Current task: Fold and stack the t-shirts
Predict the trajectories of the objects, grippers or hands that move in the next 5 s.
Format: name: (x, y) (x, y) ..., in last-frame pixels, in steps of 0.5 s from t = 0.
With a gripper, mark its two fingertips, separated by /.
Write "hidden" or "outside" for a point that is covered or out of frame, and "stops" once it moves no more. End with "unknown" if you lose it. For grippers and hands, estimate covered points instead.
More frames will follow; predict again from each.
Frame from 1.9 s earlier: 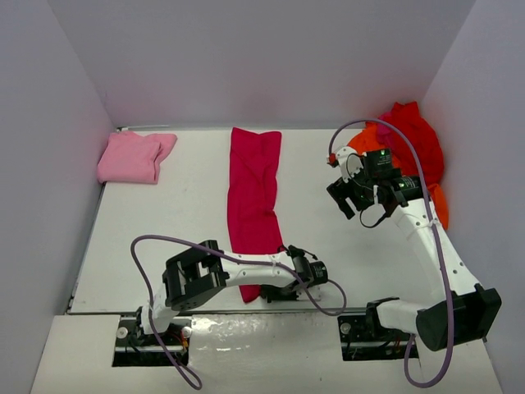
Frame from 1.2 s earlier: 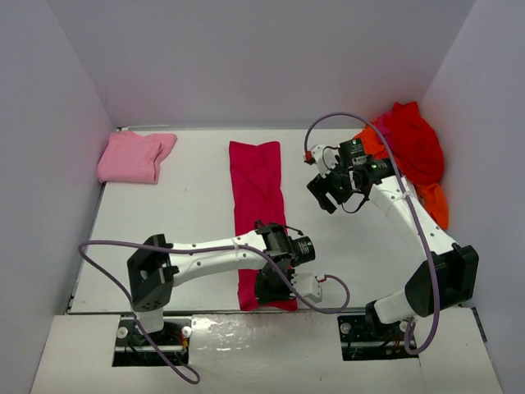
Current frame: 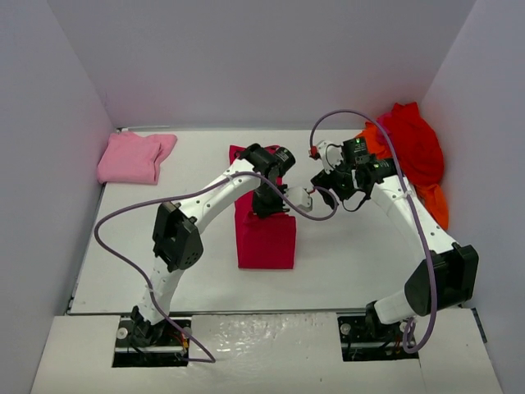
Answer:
left gripper: (260, 217)/(258, 214) (257, 205)/(255, 203) (246, 204)/(244, 201) (249, 201)/(246, 194) (249, 203)/(244, 191) (249, 204)/(245, 190) (251, 205)/(246, 191) (252, 206)/(247, 192) (254, 220)/(249, 206) (254, 257)/(252, 242) (256, 269)/(254, 256)
right gripper: (335, 209)/(316, 187) (335, 202)/(317, 180) (336, 198)/(319, 176) (339, 193)/(322, 170) (354, 179)/(342, 154) (363, 173)/(353, 148) (369, 169)/(361, 145) (376, 166)/(369, 142) (382, 167)/(377, 142) (396, 169)/(392, 143) (400, 169)/(398, 142)

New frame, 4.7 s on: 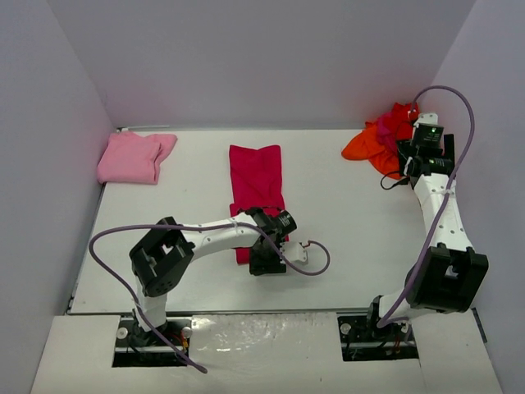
crimson t-shirt: (259, 206) (259, 206) (258, 205) (258, 215) (259, 216) (261, 216) (260, 225) (261, 240) (262, 238) (263, 230) (264, 221)
left gripper: (254, 274)/(253, 259) (257, 265)/(255, 252) (259, 262)/(258, 257) (254, 268)/(254, 264) (252, 261)/(252, 257) (251, 252)/(251, 248) (246, 260)/(246, 257) (245, 264)/(245, 261) (257, 232)/(256, 229) (260, 217)/(259, 212) (260, 204)/(258, 192)
right gripper: (402, 170)/(399, 144) (399, 168)/(397, 141) (385, 165)/(384, 134) (334, 164)/(337, 137) (318, 174)/(316, 148) (308, 186)/(299, 161) (335, 163)/(323, 133) (347, 160)/(338, 129) (364, 149)/(360, 116) (373, 142)/(371, 108) (371, 145)/(370, 110)

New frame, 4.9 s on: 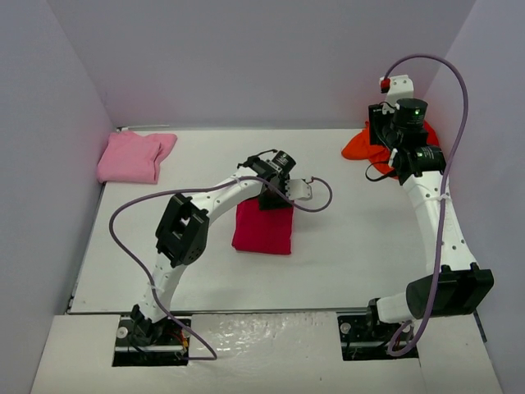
crimson t-shirt: (264, 221) (264, 221) (264, 221) (264, 221) (268, 222) (281, 228) (289, 231) (290, 233) (194, 170) (182, 157) (161, 160)
left gripper: (262, 209)/(261, 198) (253, 183)/(244, 170) (252, 197)/(239, 187) (251, 210)/(234, 203) (254, 219)/(236, 215) (265, 221)/(249, 218) (272, 223)/(260, 221) (270, 227)/(267, 226) (176, 165)/(172, 164) (173, 148)/(170, 146) (148, 152)/(145, 150)
right gripper: (372, 144)/(370, 110) (370, 146)/(368, 112) (352, 168)/(350, 136) (334, 189)/(332, 160) (321, 204)/(318, 176) (313, 209)/(309, 182) (312, 210)/(306, 183) (323, 201)/(316, 176) (345, 196)/(335, 188) (343, 199)/(332, 193) (343, 199)/(332, 193)

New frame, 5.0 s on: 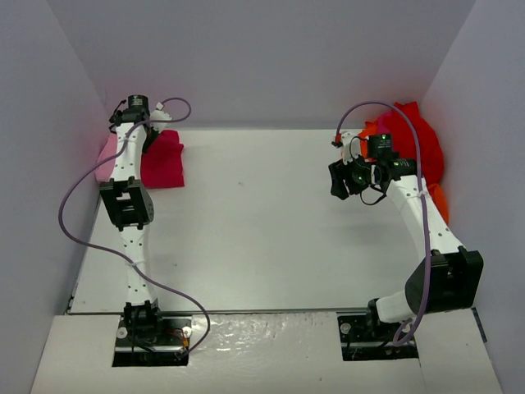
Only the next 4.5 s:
crimson t-shirt: (160, 160) (144, 153) (132, 152) (129, 154) (126, 156) stops
left gripper: (147, 152)/(144, 150) (131, 143)/(128, 141) (120, 143)/(116, 141) (119, 149)/(113, 146) (116, 149)/(99, 144) (120, 137)/(105, 135) (187, 172)/(184, 171) (171, 169)/(168, 167) (151, 171)/(148, 170) (153, 158)/(140, 158)

